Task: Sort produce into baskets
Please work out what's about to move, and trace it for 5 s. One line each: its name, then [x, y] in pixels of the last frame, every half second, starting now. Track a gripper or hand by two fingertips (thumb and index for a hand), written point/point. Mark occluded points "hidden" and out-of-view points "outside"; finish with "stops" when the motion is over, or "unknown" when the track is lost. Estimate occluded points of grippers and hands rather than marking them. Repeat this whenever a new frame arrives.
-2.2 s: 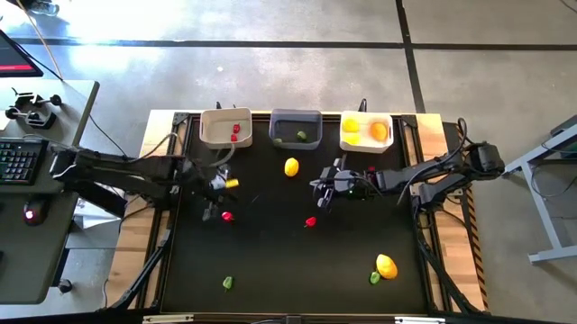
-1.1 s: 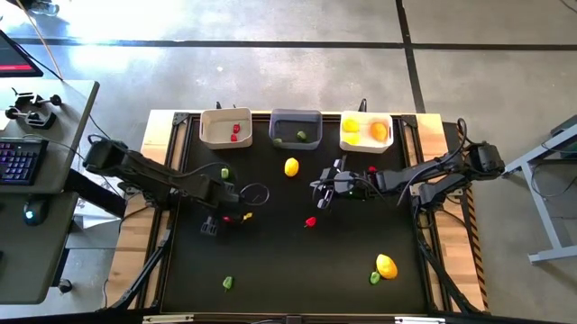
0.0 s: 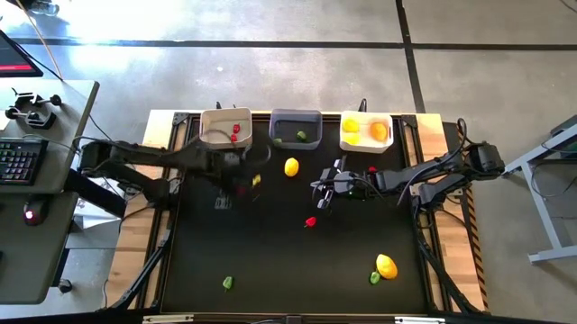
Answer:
red pepper: [242, 189] [233, 138] [229, 131] [230, 134] [227, 133] hidden [224, 133] stops
left gripper: [243, 184]/[240, 193] [231, 133]/[235, 141] [226, 127]/[233, 134] [224, 128]/[235, 137] [223, 127]/[237, 138] [235, 141]/[239, 158] [243, 190]/[233, 206] [238, 240]/[221, 252] [234, 270]/[215, 279] [234, 279]/[216, 286] [233, 280]/[219, 287]
right gripper: [311, 183]/[311, 185] [311, 184]/[311, 186] [311, 184]/[311, 186] [311, 184]/[311, 186] [311, 184]/[311, 186] [312, 181]/[312, 184] [311, 179]/[311, 182] [308, 184]/[308, 187] [306, 194]/[306, 197] [306, 201]/[306, 204] [306, 202]/[306, 205]

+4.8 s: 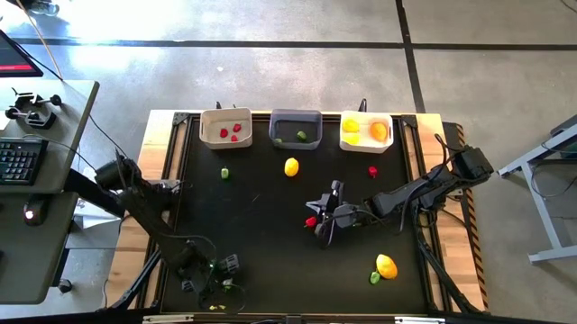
green pepper: [227, 283] [227, 283] [232, 272] [261, 199] [283, 139] [290, 126] [288, 137] stops
left gripper: [234, 280]/[218, 287] [231, 280]/[220, 286] [236, 268]/[228, 275] [263, 195]/[259, 204] [282, 135]/[284, 144] [288, 122]/[293, 130] [286, 131]/[292, 141] [288, 125]/[295, 141] [288, 124]/[285, 131] [275, 144]/[273, 148] [275, 157]/[274, 160]
right gripper: [306, 202]/[306, 205] [306, 202]/[306, 205] [306, 202]/[306, 205] [306, 195]/[306, 197] [306, 177]/[306, 179] [307, 170]/[307, 173] [301, 158]/[301, 162] [301, 162]/[301, 166] [302, 165]/[302, 167] [312, 184]/[312, 188] [321, 215]/[322, 219]
hand on the left: outside outside outside outside [240, 322]/[246, 316] [240, 317]/[252, 301] [239, 317]/[252, 300] [242, 322]/[257, 303] [247, 322]/[253, 315] outside outside

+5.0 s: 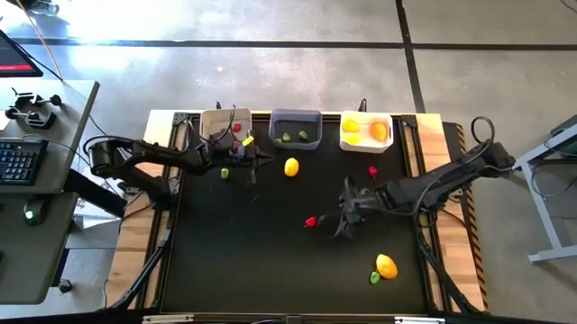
large yellow lemon: [386, 266] [386, 266] hidden hidden hidden [382, 256] [367, 195] [364, 142] [365, 134] [368, 139] [369, 140]
left gripper: [275, 157]/[274, 160] [276, 167]/[275, 171] [275, 175]/[274, 178] [274, 182]/[273, 186] [272, 187]/[271, 191] [264, 184]/[263, 187] stops
right gripper: [321, 215]/[322, 219] [348, 255]/[353, 260] [357, 255]/[364, 267] [365, 256]/[375, 273] [374, 257]/[385, 278] [377, 247]/[385, 263] [365, 186]/[368, 203] [367, 134]/[361, 149] [369, 126]/[360, 142] [358, 130]/[352, 147] [362, 156]/[362, 174]

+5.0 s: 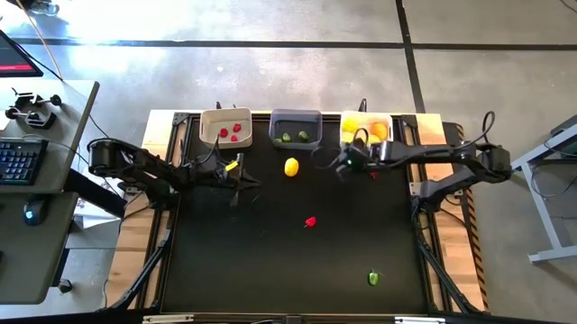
red pepper: [372, 171] hidden hidden hidden [334, 160] [303, 161] [281, 165] [278, 167] [278, 168] [275, 163] [259, 146]
left gripper: [262, 182]/[261, 185] [263, 183]/[262, 186] [263, 183]/[262, 186] [259, 166]/[258, 170] [245, 145]/[245, 149] [251, 151]/[250, 158] [262, 158]/[260, 169] [273, 161]/[270, 174] [276, 164]/[274, 173] [274, 159]/[274, 166] [259, 143]/[260, 150]
right gripper: [362, 156]/[362, 174] [371, 161]/[371, 177] [371, 165]/[372, 176] [370, 167]/[371, 176] [334, 156]/[334, 165] [303, 157]/[302, 166] [281, 160]/[280, 169] [279, 162]/[279, 171] [279, 163]/[279, 172] [281, 159]/[280, 175] [284, 161]/[282, 178]

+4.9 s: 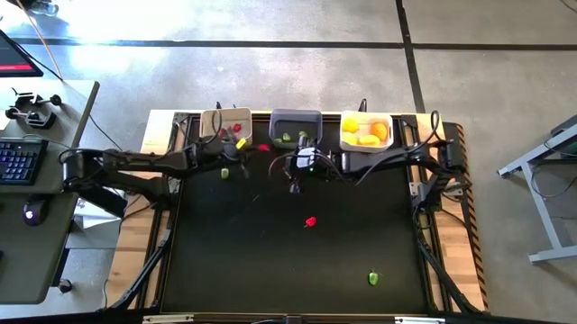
red pepper: [263, 148] [242, 142] [227, 138] hidden [222, 140] [222, 140] [222, 140] [222, 140] [222, 140] hidden [222, 140]
small light green pepper: [225, 173] [225, 173] [225, 173] [225, 173] hidden hidden hidden hidden [252, 146] [279, 122] [293, 122]
left gripper: [263, 144]/[264, 151] [242, 138]/[245, 145] [227, 133]/[232, 142] [227, 136]/[234, 150] [229, 156]/[225, 172] [228, 166]/[222, 180] [227, 168]/[222, 178] [233, 162]/[231, 170] [252, 142]/[254, 150] [277, 118]/[280, 126] [291, 118]/[295, 127]
right gripper: [283, 160]/[282, 176] [286, 164]/[283, 182] [288, 167]/[283, 187] [289, 168]/[285, 188] [293, 169]/[288, 190] [295, 170]/[289, 191] stops

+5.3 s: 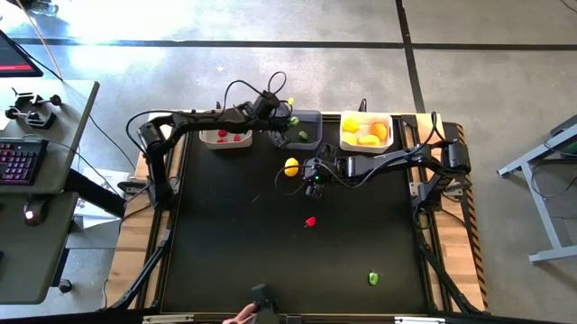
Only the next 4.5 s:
small light green pepper: [294, 121] [288, 134] stops
small yellow lemon: [291, 167] [291, 167] [291, 167] [291, 167] [290, 166] [288, 163] [286, 160] [284, 160] [283, 161] [274, 167]
left gripper: [292, 117]/[297, 126] [284, 120]/[290, 134] [259, 143]/[259, 149] [256, 152]/[255, 157] [254, 158]/[253, 162] stops
right gripper: [298, 172]/[293, 193] [300, 174]/[295, 194] [298, 168]/[298, 189] [293, 162]/[292, 184] [290, 157]/[288, 180] [288, 154]/[285, 176] [286, 152]/[282, 172] [284, 152]/[280, 170] [282, 152]/[280, 171] [277, 158]/[278, 177]

